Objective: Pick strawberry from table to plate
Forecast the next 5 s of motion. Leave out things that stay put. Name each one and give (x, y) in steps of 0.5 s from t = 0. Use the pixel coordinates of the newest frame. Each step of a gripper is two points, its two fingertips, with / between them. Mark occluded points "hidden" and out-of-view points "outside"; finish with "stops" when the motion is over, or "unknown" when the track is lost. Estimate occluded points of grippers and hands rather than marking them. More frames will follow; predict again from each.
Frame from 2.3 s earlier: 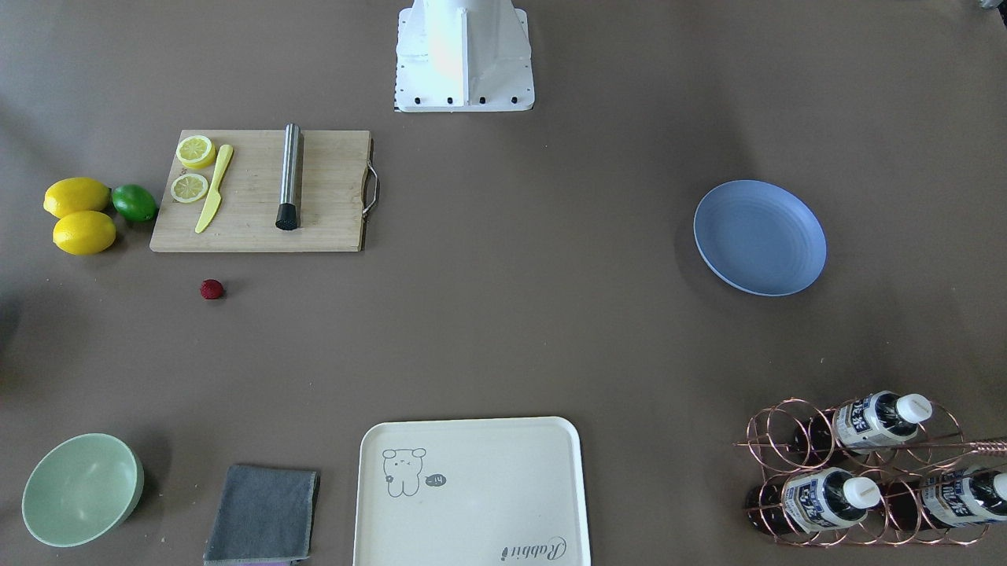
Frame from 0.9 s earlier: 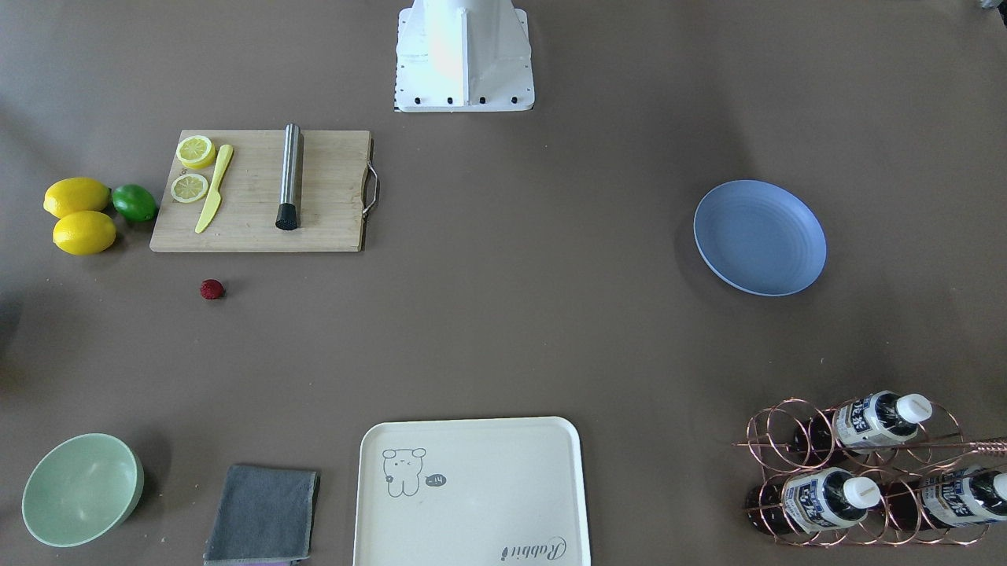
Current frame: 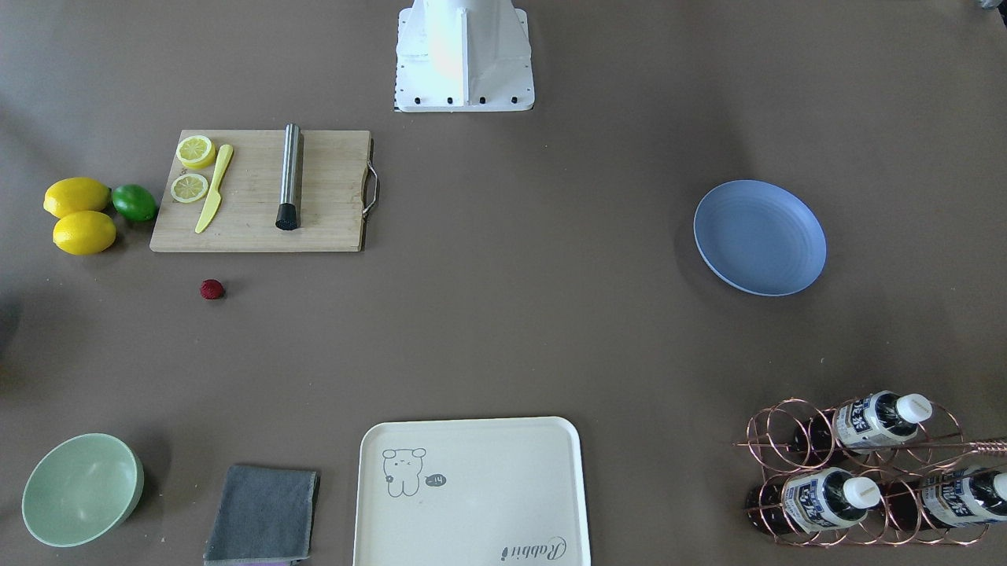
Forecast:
robot's left gripper: outside outside outside outside outside outside (997, 211)/(948, 198) (905, 253)/(860, 240) (860, 267)/(818, 253) (840, 264)/(802, 249) (822, 260)/(796, 250)

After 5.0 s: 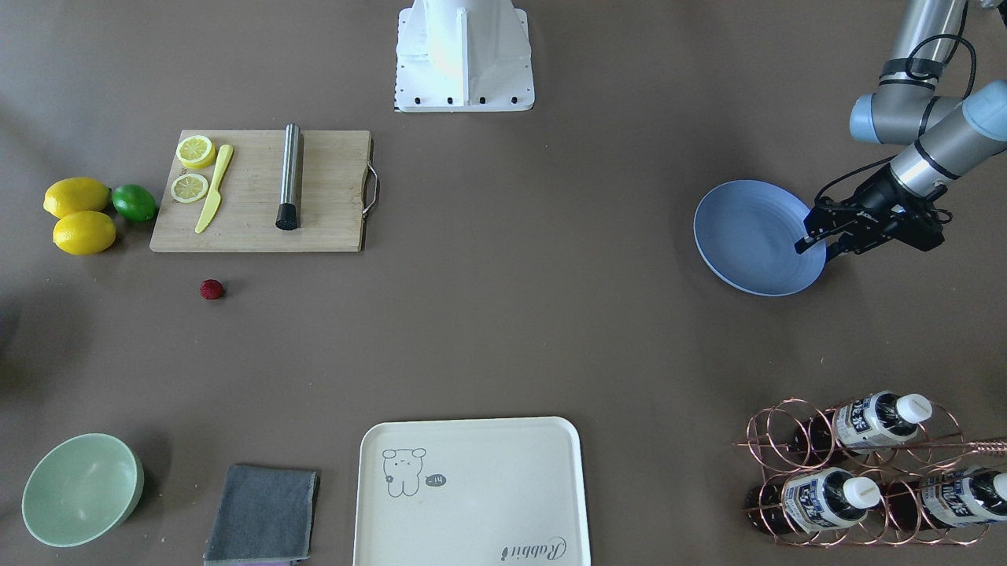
blue plate: (760, 237) (753, 236) (738, 240) (708, 254) (676, 267) (594, 273) (512, 278) (468, 283) stops
robot's left gripper: (823, 261)/(796, 249) (816, 259)/(797, 251) (803, 255)/(801, 254) (775, 256)/(774, 255) (714, 291)/(712, 291) (610, 301)/(608, 300) (539, 288)/(537, 288) (541, 285)/(528, 283) (616, 276)/(563, 266) (790, 274)/(731, 260) outside/(960, 230)
robot's right gripper: outside outside outside outside outside outside outside outside (82, 257)/(19, 272) (188, 278)/(128, 286) (212, 280)/(152, 286)

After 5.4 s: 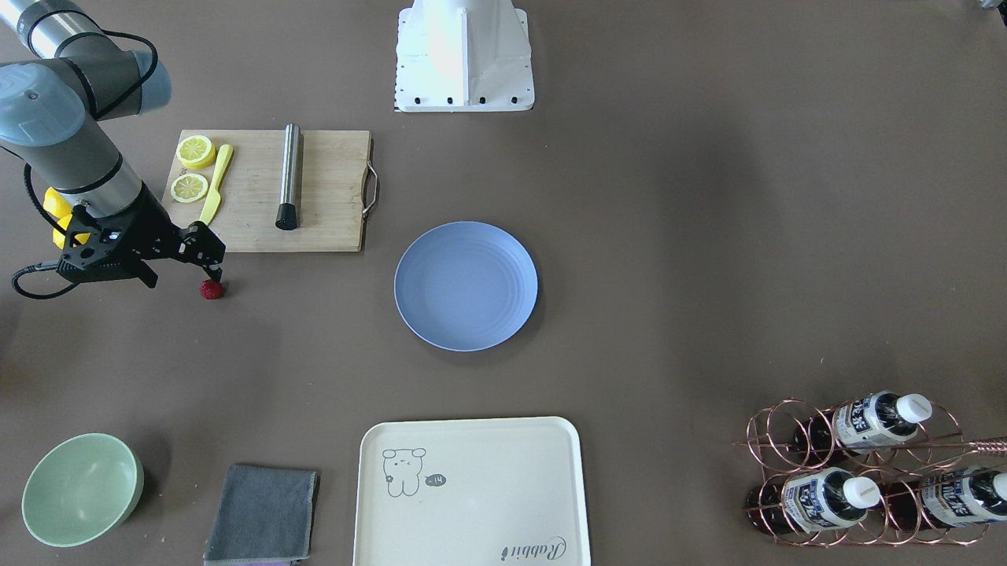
red strawberry: (212, 289) (212, 289) (212, 289) (212, 289) (216, 288) (220, 287) (225, 286) (260, 279) (329, 275) (445, 274) (469, 275)
robot's right gripper: (216, 280)/(156, 285) (220, 288)/(163, 291) (241, 288)/(191, 290) (245, 289)/(197, 292) (242, 289)/(196, 291) (239, 290)/(200, 292) (239, 287)/(220, 289) (281, 279)/(262, 279) (391, 266)/(372, 263) (476, 279)/(458, 276) (480, 280)/(462, 276)

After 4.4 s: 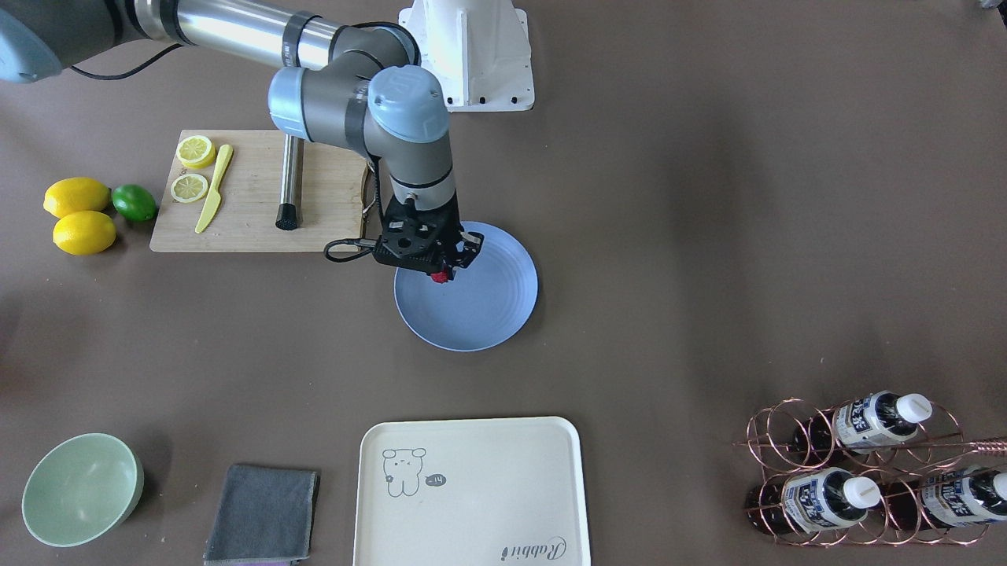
red strawberry: (441, 274) (465, 275) (471, 277) stops
robot's right gripper: (469, 280)/(451, 276) (481, 279)/(462, 276) (481, 281)/(462, 278) (495, 287)/(444, 278) (435, 319)/(375, 309) (240, 323)/(171, 320) (49, 292)/outside outside outside stops

